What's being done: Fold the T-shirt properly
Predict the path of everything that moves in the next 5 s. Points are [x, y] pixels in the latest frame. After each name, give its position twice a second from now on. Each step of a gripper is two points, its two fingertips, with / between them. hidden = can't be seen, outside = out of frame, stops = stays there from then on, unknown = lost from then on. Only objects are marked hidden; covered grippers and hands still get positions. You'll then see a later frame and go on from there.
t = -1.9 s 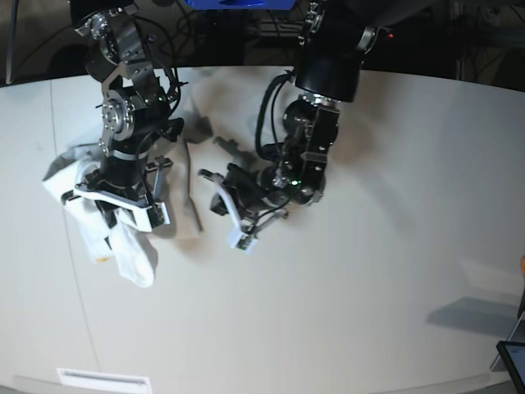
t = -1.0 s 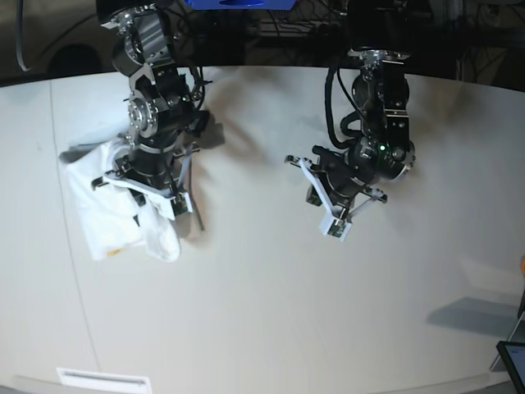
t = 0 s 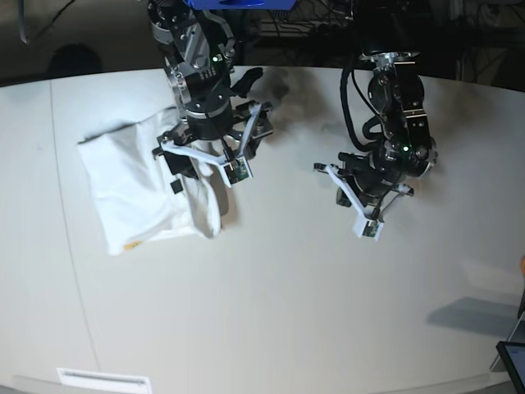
left gripper: [195, 179]/[240, 163] [148, 229]/[182, 215] [117, 171]/[138, 169] [189, 150]/[200, 149] [186, 173]/[195, 173] [183, 197]/[189, 197] [213, 192]/[219, 191] [207, 204]/[213, 203] [164, 185]/[170, 184] [168, 156]/[174, 153] [139, 148]/[169, 140]
right gripper: [337, 202]/[347, 206] [367, 185]/[377, 190] [381, 181]/[390, 185] [381, 181]/[390, 185] [381, 181]/[391, 185] [381, 181]/[391, 185] [382, 181]/[392, 185] [369, 182]/[379, 186] [341, 181]/[350, 185] [347, 178]/[356, 182] [347, 181]/[357, 185]

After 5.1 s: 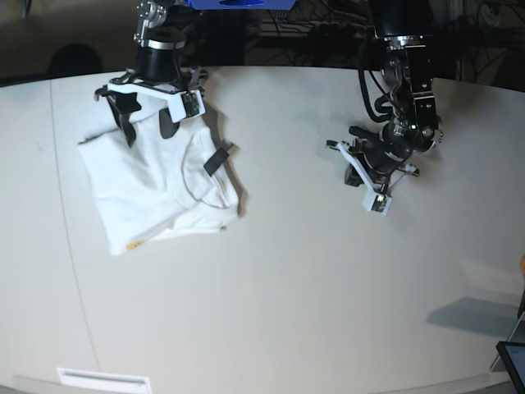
left gripper: [130, 146]/[167, 137] [141, 128]/[177, 119] [163, 130]/[178, 126] [190, 136]/[196, 134] [179, 152]/[188, 151] [141, 172]/[154, 172] [130, 148]/[181, 147] [112, 140]/[161, 149] stops
right gripper: [345, 182]/[356, 186] [326, 207]/[346, 212] [337, 174]/[349, 178] [345, 159]/[354, 163] [345, 172]/[357, 176] [340, 195]/[356, 201] [309, 194]/[333, 203] [285, 213]/[307, 221] [250, 224]/[269, 231] [232, 228]/[252, 234] [214, 231]/[235, 236]

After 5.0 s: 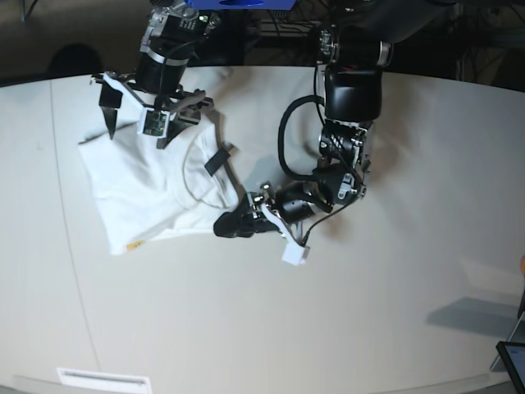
right gripper: [214, 231]/[235, 236] [202, 224]/[210, 227] [206, 226]/[212, 228] [207, 229]/[219, 233] [208, 233]/[226, 238] [203, 234]/[226, 240] [193, 233]/[215, 237] [183, 231]/[205, 237] [189, 231]/[197, 234] [201, 243]/[208, 246] [224, 253]/[229, 258]

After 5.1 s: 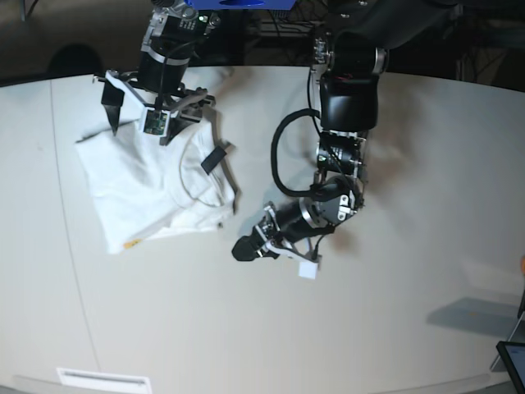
left gripper: [115, 136]/[162, 145] [124, 126]/[173, 135] [127, 116]/[177, 120] [111, 114]/[158, 113] [91, 126]/[135, 130] [92, 127]/[136, 131] stops
right gripper: [232, 254]/[238, 259] [233, 263]/[239, 269] [235, 234]/[242, 242] [235, 222]/[242, 231] [235, 219]/[243, 228] [227, 216]/[236, 227] [222, 215]/[232, 227] [222, 212]/[232, 226] [221, 207]/[231, 222] stops

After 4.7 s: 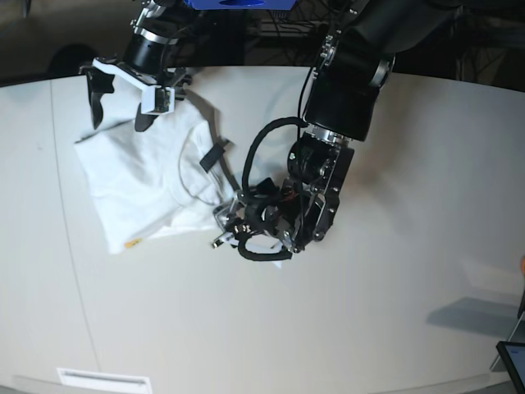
white T-shirt: [157, 176] [157, 176] [162, 183] [167, 191] [184, 207] [198, 222] [207, 234] [210, 236] [213, 238] stops
left gripper: [95, 129]/[139, 131] [95, 129]/[139, 131] [95, 129]/[139, 131] [96, 130]/[139, 131] [96, 130]/[139, 131] [99, 130]/[143, 131] [105, 132]/[148, 130] [112, 138]/[155, 133] [119, 144]/[161, 136] stops
right gripper: [214, 211]/[226, 225] [224, 207]/[230, 216] [226, 222]/[231, 230] [226, 243]/[231, 250] [237, 257]/[241, 263] [248, 274]/[253, 279] [255, 284]/[261, 287] [253, 256]/[262, 256] [252, 227]/[263, 225] [254, 200]/[271, 195] [278, 190]/[305, 180]

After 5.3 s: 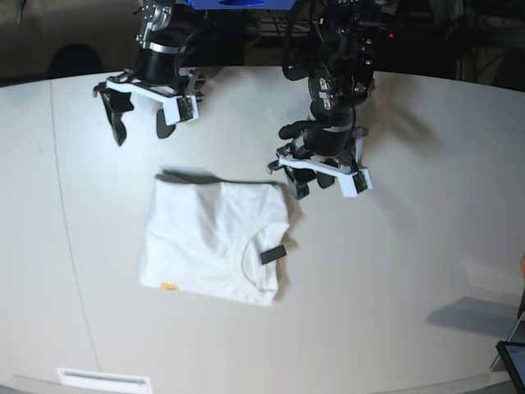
white T-shirt: [215, 240] [215, 240] [215, 240] [217, 240] [218, 240] [237, 239] [248, 241] [256, 245] [265, 248] stops
left gripper: [120, 145]/[162, 137] [116, 144]/[159, 137] [116, 144]/[159, 137] [117, 144]/[160, 137] [117, 144]/[160, 137] [117, 144]/[160, 137] [118, 145]/[160, 137] [118, 145]/[161, 138] [119, 145]/[161, 138] [168, 172]/[198, 165] [228, 204]/[243, 199]
right gripper: [298, 199]/[324, 187] [288, 194]/[309, 184] [276, 204]/[289, 196] [280, 214]/[290, 209] [284, 225]/[291, 222] [311, 252]/[317, 250] [327, 272]/[337, 268] [342, 290]/[356, 283] [356, 308]/[375, 299] [363, 279]/[379, 271] [369, 239]/[380, 233]

